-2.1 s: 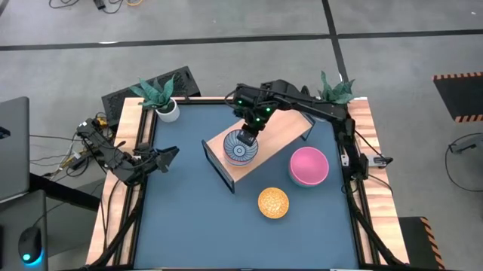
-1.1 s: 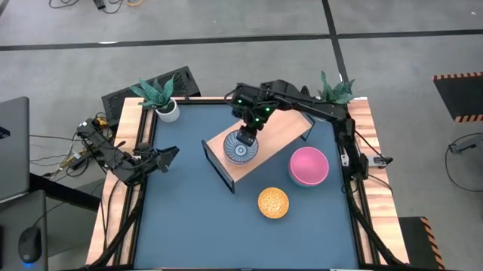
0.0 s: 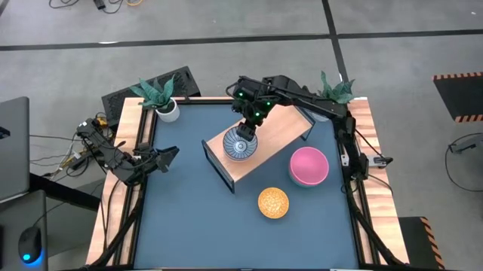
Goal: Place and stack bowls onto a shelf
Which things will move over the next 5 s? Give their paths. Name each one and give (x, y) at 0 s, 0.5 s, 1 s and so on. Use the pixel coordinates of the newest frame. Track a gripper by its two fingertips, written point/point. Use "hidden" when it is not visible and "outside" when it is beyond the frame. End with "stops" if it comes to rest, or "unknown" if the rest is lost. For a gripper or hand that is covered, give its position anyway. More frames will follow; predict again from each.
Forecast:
robot's right gripper: (239, 136)/(243, 130) (239, 136)/(243, 129) (238, 135)/(241, 129) (240, 127)/(244, 120) (241, 122)/(245, 115) (253, 127)/(255, 123) (253, 128)/(254, 124) (265, 146)/(267, 141) (276, 184)/(280, 173) (273, 195)/(277, 186) (275, 196)/(279, 187)

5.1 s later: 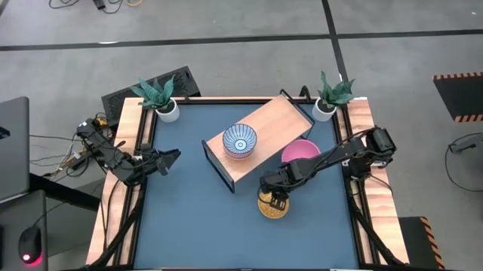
yellow patterned bowl: (273, 203) (275, 205) (276, 191) (266, 156) (254, 137) (246, 132) (242, 135) stops
robot's right gripper: (276, 196)/(278, 188) (278, 193)/(278, 193) (278, 186)/(278, 185) (271, 138)/(272, 137) (248, 113)/(248, 112) (244, 118)/(244, 117) (243, 120)/(244, 116) (244, 120)/(244, 115) (273, 137)/(275, 133) (295, 169)/(302, 161) (299, 173)/(303, 168)

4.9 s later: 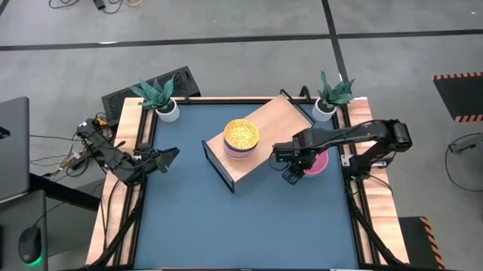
pink bowl: (309, 157) (309, 157) (309, 156) (313, 155) (311, 142) (290, 113) (283, 114) stops
robot's right gripper: (299, 173)/(304, 168) (302, 169)/(303, 168) (299, 172)/(302, 168) (303, 170)/(303, 170) (306, 161)/(306, 161) (287, 131)/(287, 131) (287, 134)/(287, 134) (288, 137)/(288, 129) (285, 127)/(290, 117) (306, 163)/(313, 155) (300, 175)/(305, 166)

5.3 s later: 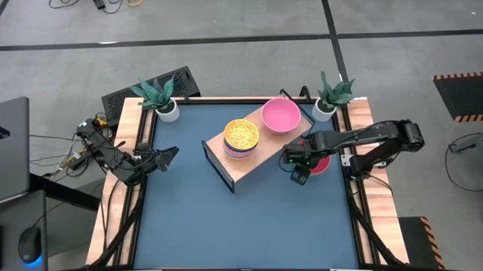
red bowl: (311, 157) (312, 154) (319, 159) (295, 99) (285, 100) (283, 109) (282, 114) stops
robot's right gripper: (300, 171)/(304, 164) (304, 168)/(304, 167) (312, 172)/(312, 172) (300, 122)/(300, 121) (287, 121)/(287, 121) (288, 129)/(288, 129) (287, 127)/(287, 121) (300, 142)/(304, 133) (303, 170)/(306, 162) (305, 172)/(308, 165) (306, 170)/(306, 170)

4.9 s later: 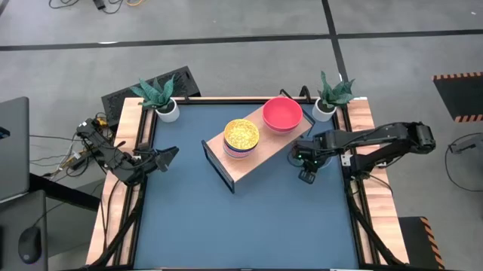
plain blue bowl: (312, 154) (316, 154) (317, 156) (316, 158) (317, 158) (315, 160) (312, 162) (313, 161) (319, 158) (309, 131) (286, 110)
green bowl: (312, 155) (315, 156) (316, 158) (315, 160) (315, 161) (313, 163) (310, 165) stops
robot's right gripper: (306, 170)/(306, 169) (311, 168)/(311, 167) (308, 173)/(308, 173) (310, 174)/(310, 173) (309, 174)/(310, 173) (306, 176)/(307, 174) (305, 178)/(308, 172) (306, 176)/(307, 175) (311, 174)/(311, 174) (310, 152)/(310, 151) (288, 126)/(288, 125)

